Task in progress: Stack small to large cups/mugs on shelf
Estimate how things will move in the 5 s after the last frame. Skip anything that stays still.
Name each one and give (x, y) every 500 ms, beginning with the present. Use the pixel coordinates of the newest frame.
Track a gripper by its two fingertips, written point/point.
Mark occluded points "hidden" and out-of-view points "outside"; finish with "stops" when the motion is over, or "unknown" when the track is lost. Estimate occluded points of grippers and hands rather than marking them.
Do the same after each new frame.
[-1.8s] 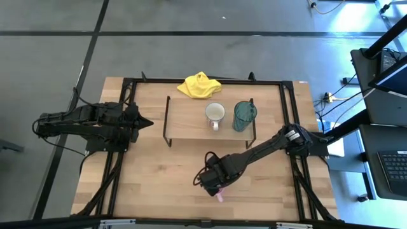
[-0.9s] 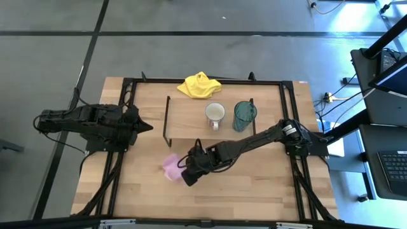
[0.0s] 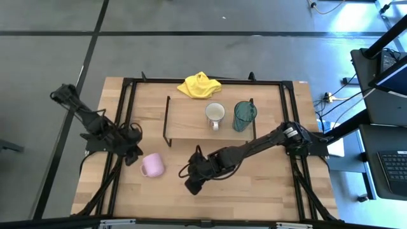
robot's left gripper: (143, 154)/(143, 155) (144, 157)/(144, 161) (146, 160)/(146, 164) (145, 156)/(145, 160) (145, 150)/(145, 154) (150, 158)/(151, 161) (148, 147)/(149, 149) (157, 159)/(157, 161) (148, 178)/(148, 179) (130, 148)/(125, 152) (121, 153)/(115, 159)
robot's right gripper: (195, 179)/(197, 177) (181, 180)/(186, 174) (184, 180)/(189, 173) (189, 182)/(194, 175) (189, 180)/(195, 174) (192, 182)/(197, 174) (200, 190)/(204, 182) (207, 199)/(210, 190) (223, 203)/(226, 193) (213, 193)/(216, 180) (219, 177)/(220, 160)

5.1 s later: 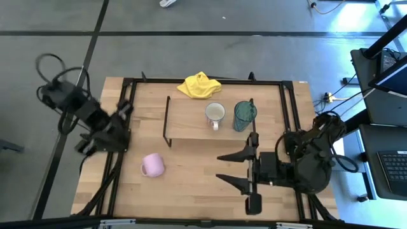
robot's left gripper: (127, 140)/(122, 146) (132, 117)/(132, 121) (135, 132)/(135, 136) (132, 128)/(134, 131) (137, 129)/(139, 132) (136, 133)/(140, 137) (143, 153)/(144, 157) (149, 155)/(149, 160) (150, 160)/(149, 164) (150, 161)/(149, 165) (152, 163)/(151, 167)
robot's right gripper: (216, 174)/(218, 157) (206, 147)/(210, 133) (194, 150)/(199, 138) (194, 155)/(198, 143) (194, 155)/(199, 143) (197, 156)/(202, 144) (198, 156)/(203, 144) stops

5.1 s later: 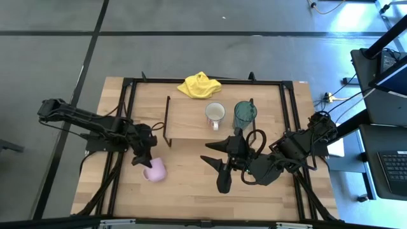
pink mug: (155, 170) (155, 171) (155, 169) (159, 162) (164, 155) (168, 148) (172, 127) (182, 117) (185, 123) (183, 119) (181, 116)
robot's left gripper: (153, 164)/(152, 168) (153, 166)/(152, 170) (152, 170)/(152, 171) (152, 170)/(152, 170) (145, 148)/(145, 148) (167, 155)/(167, 155) (182, 127)/(182, 127) (193, 116)/(193, 116) (194, 121)/(195, 121) (191, 117)/(191, 117) (190, 114)/(191, 114)
robot's right gripper: (201, 156)/(206, 145) (201, 156)/(206, 145) (201, 156)/(206, 145) (201, 156)/(206, 145) (201, 155)/(206, 144) (202, 157)/(206, 145) (244, 144)/(246, 130) (279, 102)/(282, 93) (299, 96)/(299, 88) (296, 102)/(297, 94) (291, 107)/(292, 100)

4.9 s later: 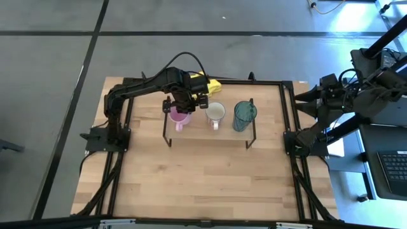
robot's left gripper: (190, 114)/(190, 114) (189, 115)/(192, 115) (195, 116)/(198, 115) (197, 115)/(200, 114) (202, 103)/(205, 103) (199, 127)/(199, 129) (211, 162)/(209, 166) (170, 93)/(168, 96) (143, 95)/(142, 98) (128, 108)/(127, 111) (145, 113)/(144, 116)
robot's right gripper: (291, 107)/(292, 99) (291, 108)/(292, 100) (291, 108)/(292, 100) (291, 108)/(292, 100) (291, 110)/(291, 101) (304, 142)/(297, 132) (308, 180)/(295, 171) (303, 141)/(294, 130) (288, 138)/(281, 127) (284, 140)/(277, 130) (279, 146)/(273, 137)

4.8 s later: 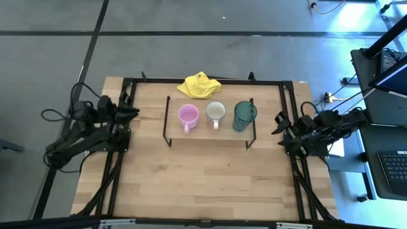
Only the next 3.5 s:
robot's left gripper: (139, 109)/(138, 112) (146, 127)/(144, 129) (153, 143)/(151, 145) (153, 147)/(151, 149) stops
robot's right gripper: (277, 143)/(271, 133) (283, 151)/(276, 142) (282, 163)/(274, 155) (273, 168)/(265, 161) stops

